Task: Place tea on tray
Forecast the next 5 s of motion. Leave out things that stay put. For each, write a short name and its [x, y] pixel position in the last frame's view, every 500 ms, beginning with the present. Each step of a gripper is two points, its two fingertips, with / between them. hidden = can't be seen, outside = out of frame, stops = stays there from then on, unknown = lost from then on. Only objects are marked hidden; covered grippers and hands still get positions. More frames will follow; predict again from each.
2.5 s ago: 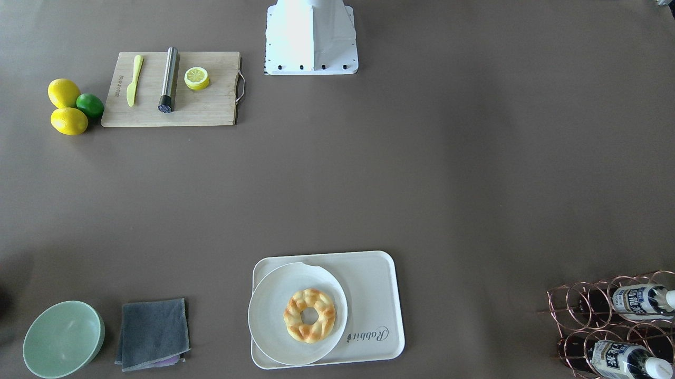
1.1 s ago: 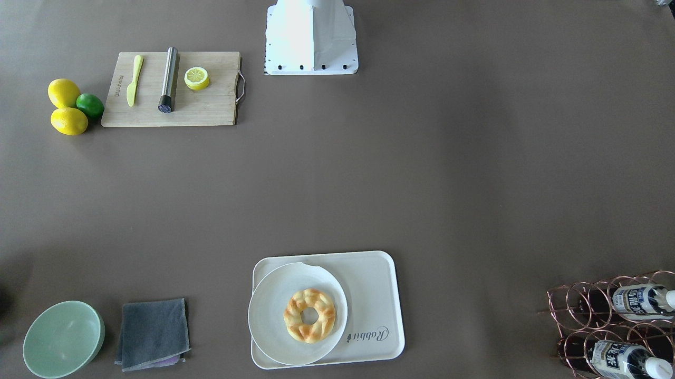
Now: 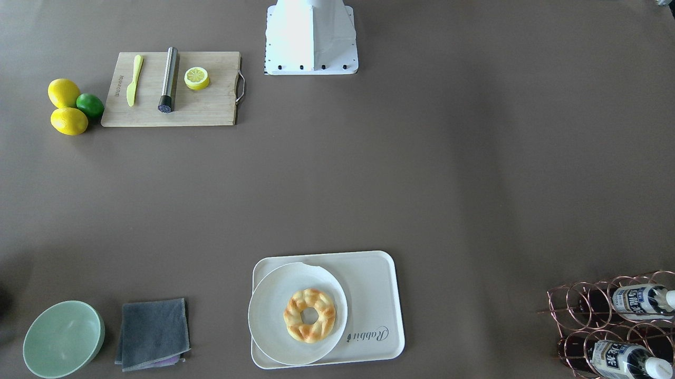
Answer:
robot's left gripper: outside outside outside outside outside/[659, 215] outside outside outside/[667, 300] outside/[667, 301] outside outside
robot's right gripper: outside outside outside outside [19, 144]/outside [33, 143]/outside stops

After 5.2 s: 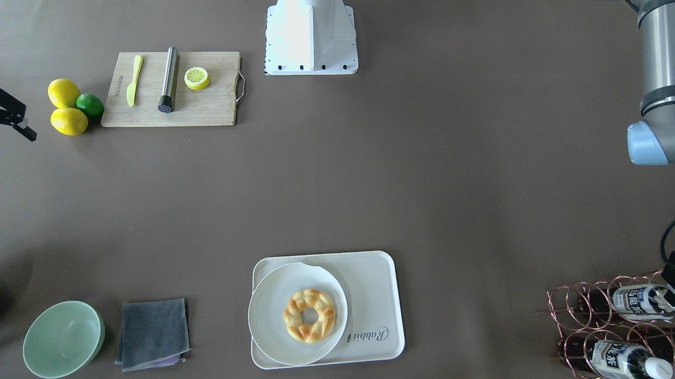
dark tea bottle with white cap: [632, 301] [632, 301] [632, 301] [637, 298] [647, 293] [656, 288] [592, 246] [527, 203] [440, 187] [389, 175] [347, 163]
robot's left gripper: outside/[673, 301] outside/[664, 301] outside/[667, 302] outside outside outside outside/[662, 195] [539, 176]/[518, 167] [428, 164]/[410, 155] [359, 147]/[344, 139] [334, 133]/[320, 126]
robot's right gripper: [33, 140]/outside [33, 140]/outside [32, 140]/outside [32, 140]/outside [32, 139]/outside [33, 139]/outside [49, 122]/[9, 151] [73, 119]/[32, 151] [128, 126]/[87, 160] [167, 132]/[128, 164] [177, 133]/[139, 165]

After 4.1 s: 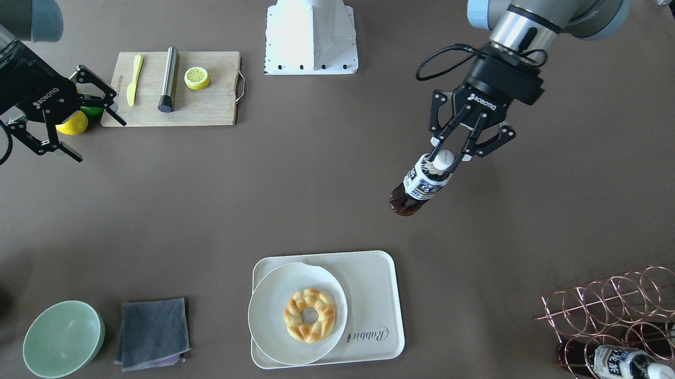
dark tea bottle with white cap: [422, 184] [380, 172] [339, 160] [323, 156] stops
robot's left gripper: [409, 161]/[392, 152] [353, 144]/[338, 136] [331, 132]/[318, 124] [328, 130]/[315, 124] [333, 131]/[313, 121] [354, 129]/[315, 109] [480, 153]/[434, 134] [671, 155]/[619, 142] outside outside outside
robot's right gripper: [138, 127]/[98, 161] [171, 132]/[132, 165] [177, 133]/[139, 165] [178, 133]/[140, 165] [178, 132]/[140, 165] [186, 131]/[148, 164] [232, 126]/[196, 158] [285, 113]/[250, 143] [323, 94]/[292, 123] [340, 101]/[309, 128] [340, 114]/[310, 137]

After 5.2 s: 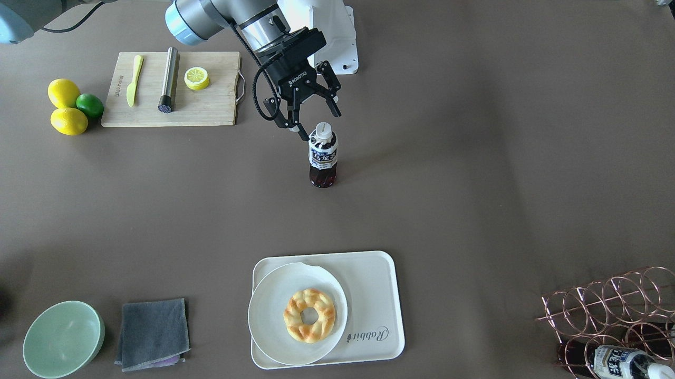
dark tea bottle with white cap: [323, 158] [323, 158] [323, 158] [327, 164] [339, 179] [351, 195] [361, 218] [368, 248] [375, 278] [378, 292] [377, 291]
robot's right gripper: [338, 116]/[308, 139] [336, 122]/[309, 142] [336, 126]/[312, 144] [335, 130]/[322, 139] [345, 128]/[331, 137] [354, 151]/[338, 160] [384, 208]/[367, 217] [402, 273]/[383, 281] [400, 292]/[382, 300] [403, 286]/[386, 294] [405, 284]/[383, 294]

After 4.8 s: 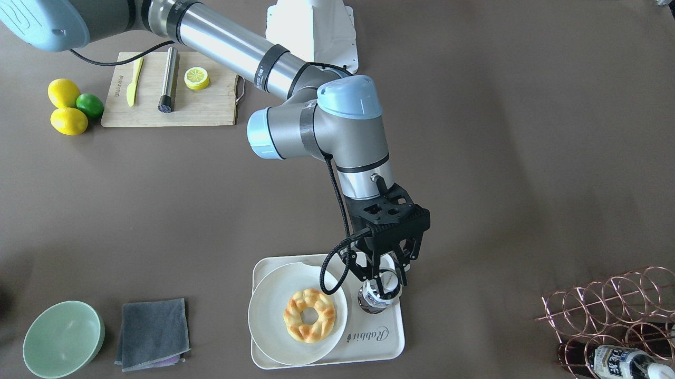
robot's right gripper: [403, 286]/[385, 293] [416, 276]/[374, 294] [381, 256]/[326, 281] [187, 244]/[131, 263] [29, 190]/outside outside outside outside outside outside outside

